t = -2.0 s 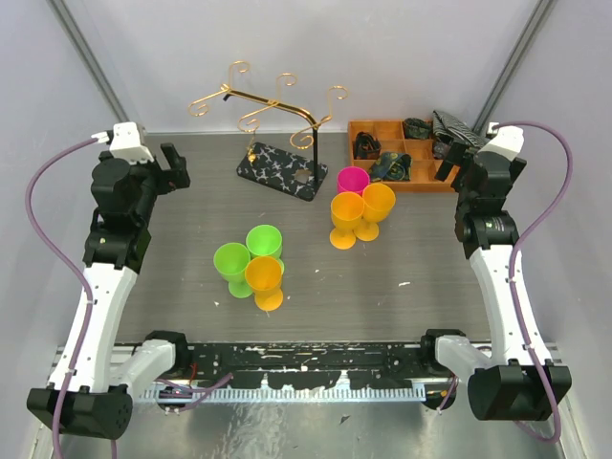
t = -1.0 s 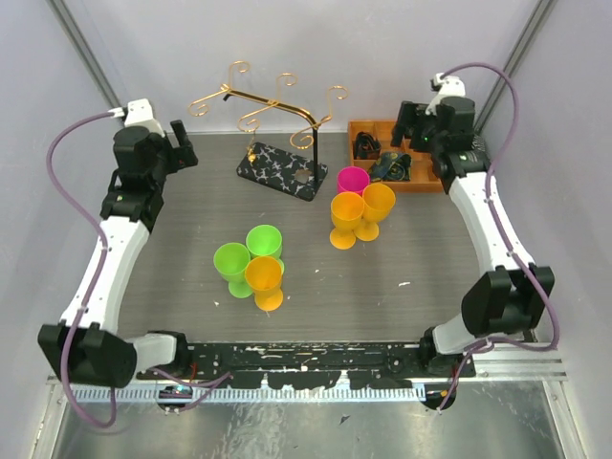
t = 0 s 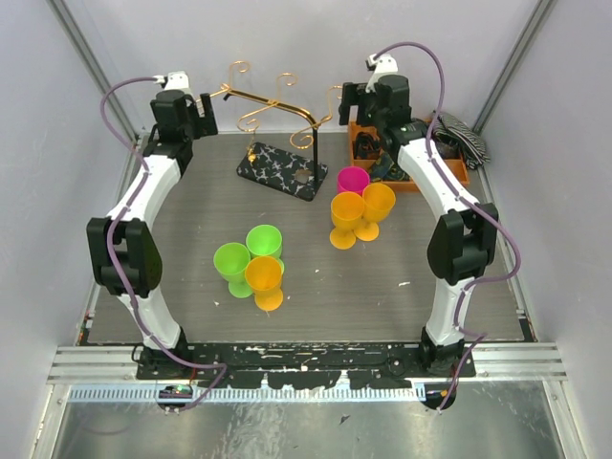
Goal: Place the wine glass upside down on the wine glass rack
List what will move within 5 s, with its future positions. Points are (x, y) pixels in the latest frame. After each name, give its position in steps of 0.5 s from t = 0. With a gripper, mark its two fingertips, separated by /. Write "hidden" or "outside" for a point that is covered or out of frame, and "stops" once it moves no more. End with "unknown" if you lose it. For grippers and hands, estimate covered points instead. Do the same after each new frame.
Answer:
gold wine glass rack with black marbled base: (276, 142) (267, 151) (261, 155) (259, 156) (260, 157) (260, 157) (260, 157) (261, 159) (268, 162) (277, 166) (288, 167)
robot's left gripper: (177, 123)/(209, 118) (175, 111)/(208, 109) (170, 109)/(203, 109) (173, 111)/(207, 113) (175, 113)/(208, 116) (177, 114)/(210, 117) (182, 116)/(213, 121) (188, 119)/(218, 125) (195, 120)/(225, 128) (193, 120)/(224, 127) (188, 124)/(220, 131)
robot's right gripper: (340, 110)/(371, 107) (322, 121)/(354, 112) (289, 155)/(319, 138) (301, 168)/(334, 152) (315, 124)/(353, 110) (294, 116)/(326, 107) (290, 122)/(320, 117) (286, 138)/(314, 133) (286, 158)/(314, 151) (293, 181)/(323, 171) (295, 171)/(327, 161)

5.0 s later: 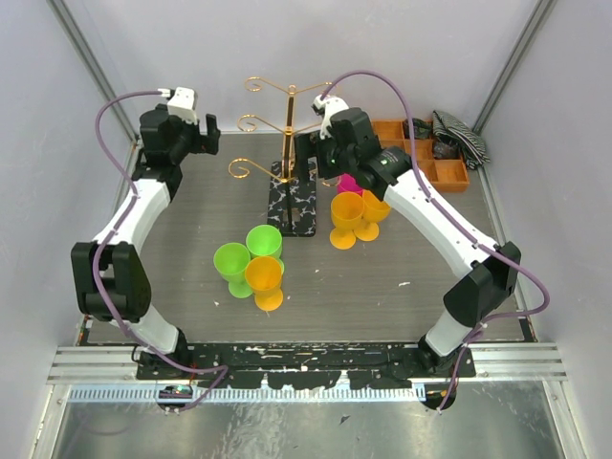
orange plastic wine glass: (375, 209) (375, 209) (375, 209) (377, 213) (388, 207) (395, 175) (371, 137) (328, 130) (301, 140) (292, 144) (280, 129)
robot's left gripper: (187, 124)/(219, 131) (158, 118)/(195, 119) (170, 109)/(206, 109) (183, 113)/(218, 114) (189, 120)/(222, 120) (209, 118)/(237, 111) (248, 107)/(265, 87) (272, 121)/(278, 94) (285, 135)/(291, 111) (289, 133)/(291, 112) (284, 104)/(284, 104)
robot's right gripper: (297, 170)/(329, 160) (349, 163)/(385, 158) (386, 199)/(419, 197) (390, 209)/(409, 208) (407, 206)/(407, 206) (440, 145)/(440, 145) (430, 112)/(430, 112) (350, 126)/(350, 126) (325, 138)/(325, 138) (315, 148)/(315, 148) (319, 151)/(326, 148)

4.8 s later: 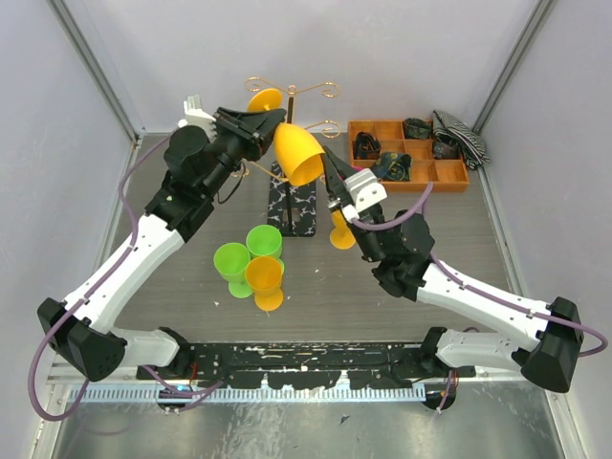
orange plastic wine glass: (290, 141) (260, 105) (220, 105) (225, 117) (237, 118) (247, 116) (255, 111) (260, 108) (260, 103) (255, 99) (254, 99)
robot's left gripper: (285, 118)/(286, 114) (262, 71)/(262, 71) (200, 71)/(201, 71) (227, 101)/(227, 101) (235, 101)/(236, 101) (250, 97)/(251, 97) (259, 94)/(259, 95) (264, 94)/(264, 94) (266, 86)/(266, 87) (256, 82)/(257, 83) (244, 88)/(251, 91)
robot's right gripper: (319, 147)/(322, 146) (330, 162)/(349, 154) (367, 169)/(390, 162) (373, 186)/(395, 178) (378, 191)/(399, 184) (379, 194)/(399, 187) (383, 194)/(403, 187) (382, 194)/(402, 187) (383, 194)/(403, 187) (380, 195)/(400, 188) (378, 194)/(397, 188)

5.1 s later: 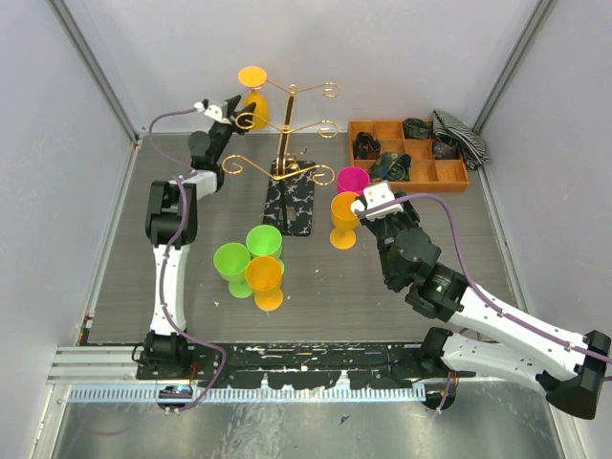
orange plastic wine glass: (253, 99) (263, 103) (264, 102) (264, 102) (261, 102) (258, 101) (255, 100) (250, 106) (251, 111) (260, 111) (260, 111)
robot's left gripper: (238, 95)/(253, 101) (224, 105)/(248, 113) (225, 84)/(250, 95) (236, 85)/(259, 97) (245, 79)/(267, 92) (259, 84)/(265, 88) (254, 85)/(257, 87) (247, 90)/(250, 91) (250, 94)/(252, 95) (254, 91)/(265, 98) (249, 106)/(268, 116)

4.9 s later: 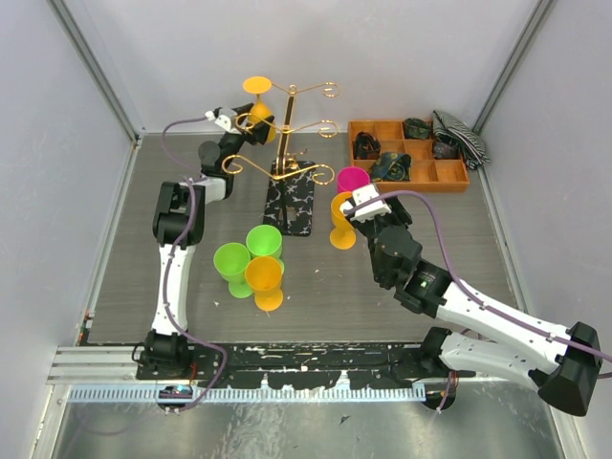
pink plastic wine glass: (352, 189) (352, 189) (352, 189) (352, 189) (352, 189) (353, 190) (355, 190) (373, 186) (398, 160) (397, 120) (337, 126)
robot's left gripper: (251, 103)/(270, 114) (224, 112)/(248, 121) (197, 117)/(225, 121) (182, 93)/(216, 98) (188, 105)/(225, 113) (189, 124)/(226, 133) (192, 135)/(229, 144) (189, 138)/(226, 145) (187, 124)/(222, 125) (206, 120)/(232, 111) (222, 125)/(231, 103)
robot's right gripper: (369, 200)/(392, 192) (364, 200)/(391, 190) (374, 190)/(416, 184) (385, 179)/(422, 182) (372, 176)/(399, 179) (361, 177)/(383, 180) (364, 181)/(375, 182) (390, 181)/(390, 181) (432, 153)/(432, 153) (423, 110)/(423, 110) (357, 113)/(358, 113)

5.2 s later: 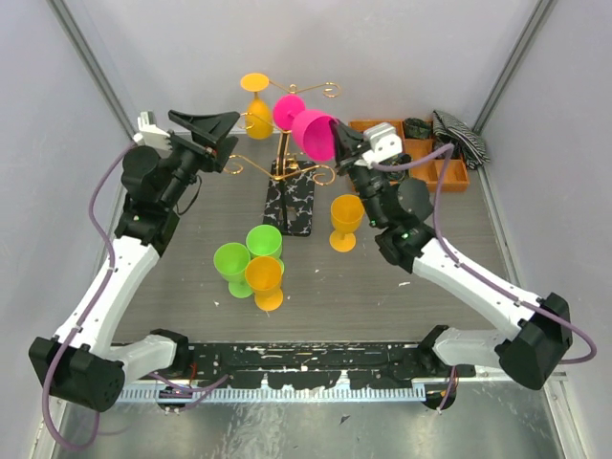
pink plastic wine glass: (308, 129) (272, 145) (253, 158) (246, 167) (249, 166) (250, 167) (248, 166) (212, 142) (190, 138) (203, 163) (216, 162)
robot's left gripper: (237, 137)/(237, 114) (232, 146)/(222, 124) (240, 161)/(231, 137) (244, 157)/(236, 137) (243, 147)/(241, 143) (245, 146)/(241, 138) (243, 140)/(241, 136) (197, 86)/(198, 85) (168, 101)/(171, 101) (205, 146)/(208, 146) (221, 136)/(223, 138)
robot's right gripper: (333, 119)/(333, 119) (292, 140)/(292, 140) (274, 152)/(274, 151) (263, 165)/(264, 165) (269, 164)/(269, 164) (271, 166)/(271, 166) (269, 167)/(271, 166) (291, 185)/(304, 176) (340, 186)/(354, 179) (357, 198)/(367, 194) (361, 203)/(370, 199)

